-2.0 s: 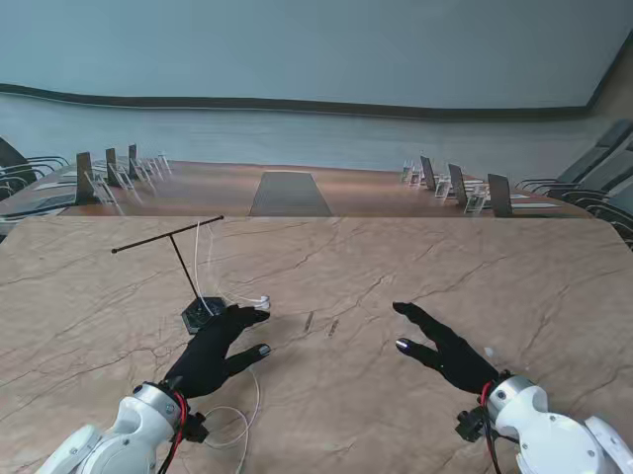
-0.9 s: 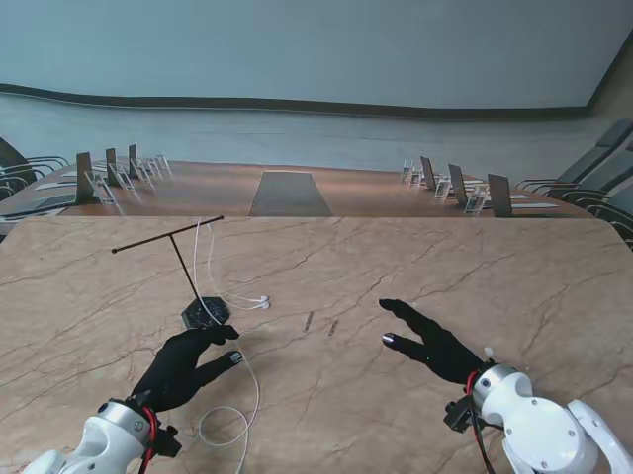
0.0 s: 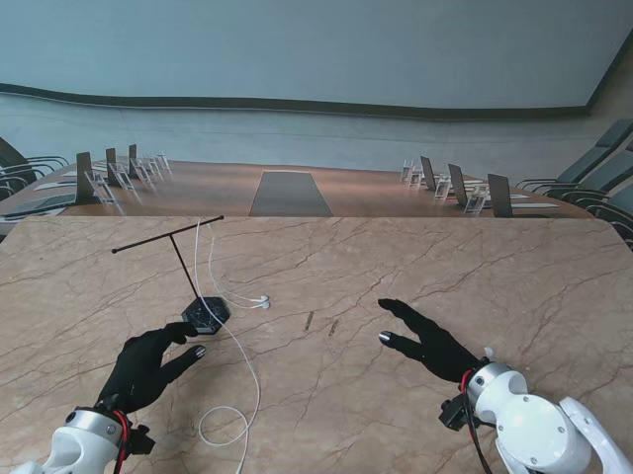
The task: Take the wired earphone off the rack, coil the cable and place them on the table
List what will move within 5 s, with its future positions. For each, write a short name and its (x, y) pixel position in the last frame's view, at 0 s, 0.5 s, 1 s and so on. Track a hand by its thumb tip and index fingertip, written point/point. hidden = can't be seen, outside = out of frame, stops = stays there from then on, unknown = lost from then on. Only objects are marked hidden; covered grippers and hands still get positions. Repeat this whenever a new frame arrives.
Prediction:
left robot hand: (205, 350)/(197, 333) (212, 337)/(203, 304) (214, 330)/(207, 298) (211, 326)/(203, 292) (220, 315)/(214, 287) (227, 308)/(225, 287) (230, 305)/(231, 290) (234, 306)/(238, 294) (244, 317)/(248, 305) (250, 326)/(255, 315) (252, 341)/(257, 329)
right robot hand: (379, 336)/(378, 301) (379, 334)/(379, 299) (378, 333)/(379, 299) (379, 334)/(380, 300) (380, 334)/(382, 301) (380, 336)/(381, 303) (378, 337)/(379, 305) (376, 338)/(376, 306) (373, 337)/(373, 305) (369, 335)/(368, 304) (354, 327)/(353, 300)

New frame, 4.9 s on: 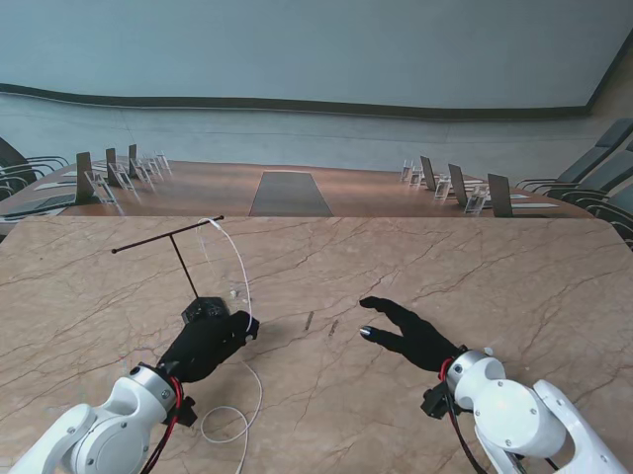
left robot hand: (251, 337)/(256, 325) (254, 356)/(261, 344) (259, 369)/(266, 356) (266, 378)/(273, 365) (275, 385)/(282, 373) (280, 390)/(287, 376) (280, 390)/(286, 376) (278, 392)/(285, 378) (280, 397)/(284, 374) (268, 387)/(270, 359) (256, 375)/(258, 349)
right robot hand: (360, 331)/(359, 302) (329, 313)/(327, 290) (291, 295)/(287, 277) (260, 290)/(255, 270) (243, 287)/(238, 268) (231, 285)/(229, 271) (226, 287)/(221, 279) (226, 288)/(221, 285) (230, 294)/(225, 294) (240, 300)/(234, 301) (252, 308)/(246, 310)

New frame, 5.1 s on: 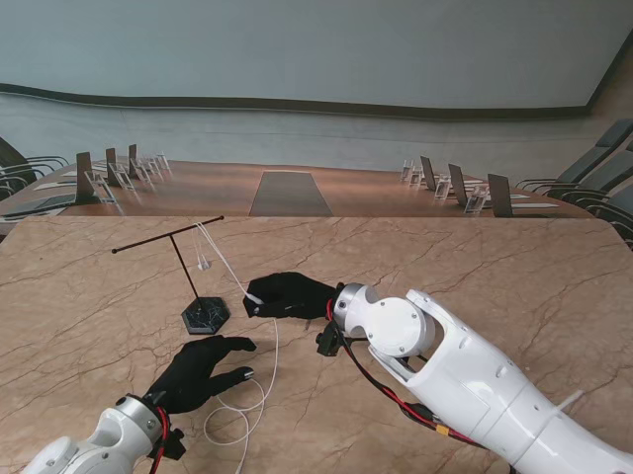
white wired earphones: (241, 346) (241, 350) (240, 354) (240, 355) (240, 355) (240, 355) (236, 352) (234, 350) (232, 348) (230, 345) (228, 343)
left robot hand: (253, 372)/(256, 347) (242, 341)/(244, 316) (236, 313)/(245, 294) (238, 299)/(249, 282) (241, 285)/(256, 266) (244, 273)/(258, 252) (236, 262)/(251, 238) (233, 253)/(248, 227) (229, 245)/(245, 218) (224, 236)/(242, 208) (220, 227)/(239, 199)
right robot hand: (254, 310)/(248, 312) (258, 327)/(252, 329) (258, 344)/(252, 346) (258, 358)/(252, 361) (259, 365)/(252, 368) (258, 366)/(251, 369) (251, 359)/(245, 362) (245, 351)/(238, 354) (242, 350)/(235, 352) (240, 351)/(233, 351) (237, 352)/(230, 350)

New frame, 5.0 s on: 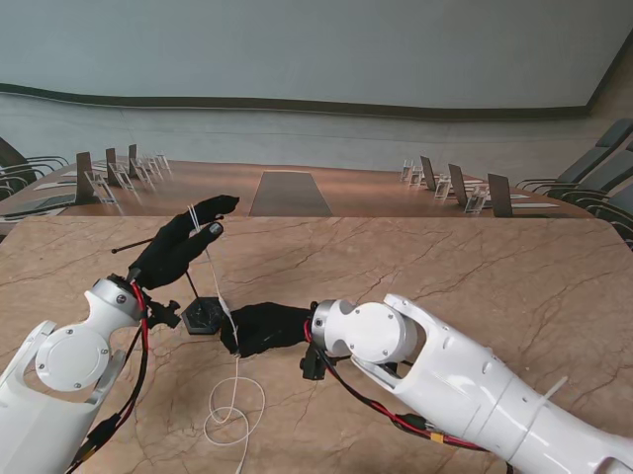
white wired earphones: (228, 343) (228, 339) (228, 335) (237, 337) (256, 350) (277, 360) (298, 364) (302, 364) (304, 363) (306, 363) (310, 363)
left robot hand: (220, 227)/(239, 199) (220, 220)/(240, 192) (220, 212)/(241, 185) (244, 218)/(266, 191) (296, 236)/(317, 213) (343, 247)/(363, 229) (377, 255)/(394, 241) (384, 256)/(401, 243) (379, 257)/(397, 245) (374, 259)/(393, 248) (375, 263)/(394, 253)
right robot hand: (237, 352)/(230, 350) (238, 348)/(231, 345) (239, 344)/(232, 341) (250, 343)/(243, 338) (275, 344)/(269, 329) (304, 340)/(298, 314) (318, 337)/(312, 302) (319, 336)/(311, 309) (322, 333)/(316, 316) (325, 329)/(322, 322) (333, 325)/(332, 318)

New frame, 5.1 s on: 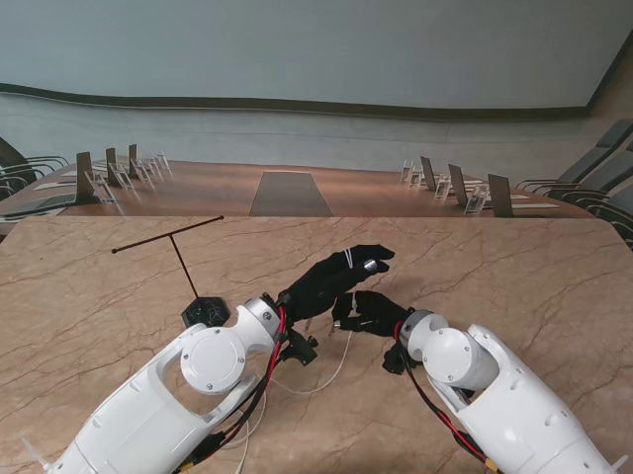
white wired earphones: (311, 363) (314, 362) (316, 355) (318, 341) (328, 339) (339, 340) (348, 339) (349, 340) (344, 337) (336, 337) (336, 338)
left robot hand: (375, 264)/(395, 254) (378, 269)/(400, 261) (376, 276)/(399, 269) (373, 282)/(393, 281) (369, 288)/(387, 293) (364, 290)/(381, 298) (356, 280)/(376, 289) (355, 266)/(375, 275) (348, 251)/(369, 258) (349, 243)/(371, 251) (353, 243)/(376, 250)
right robot hand: (334, 324)/(334, 317) (345, 313)/(344, 305) (355, 296)/(353, 287) (356, 268)/(354, 261) (360, 258)/(358, 251) (363, 253)/(360, 246) (365, 256)/(362, 249) (362, 266)/(358, 258) (355, 287)/(349, 279) (345, 315)/(340, 306) (337, 327)/(332, 319)

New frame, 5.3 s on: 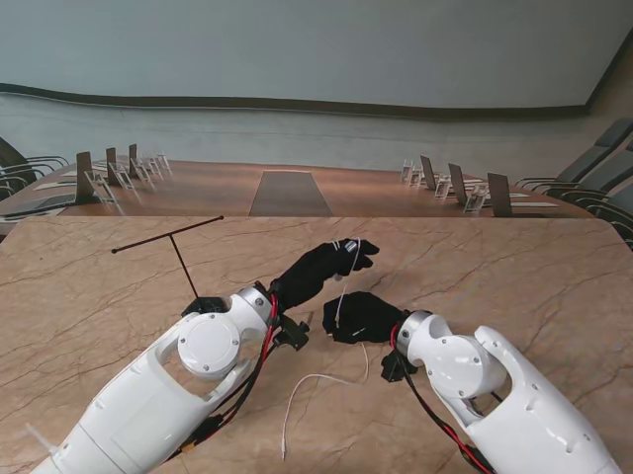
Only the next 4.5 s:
white wired earphones: (336, 339) (339, 337) (346, 336) (350, 335) (353, 334) (356, 335) (357, 326) (363, 308) (367, 296) (369, 295)
left robot hand: (355, 243)/(379, 250) (363, 243)/(387, 247) (373, 249)/(400, 255) (379, 251)/(408, 257) (383, 250)/(414, 257) (386, 259)/(421, 268) (378, 267)/(412, 280) (371, 278)/(402, 291) (366, 284)/(393, 298) (360, 276)/(384, 290)
right robot hand: (331, 335)/(326, 327) (334, 335)/(329, 327) (342, 331)/(339, 322) (345, 327)/(342, 318) (345, 323)/(342, 315) (354, 314)/(352, 306) (367, 285)/(367, 275) (378, 258)/(375, 249) (378, 248)/(373, 239) (372, 259)/(368, 249)

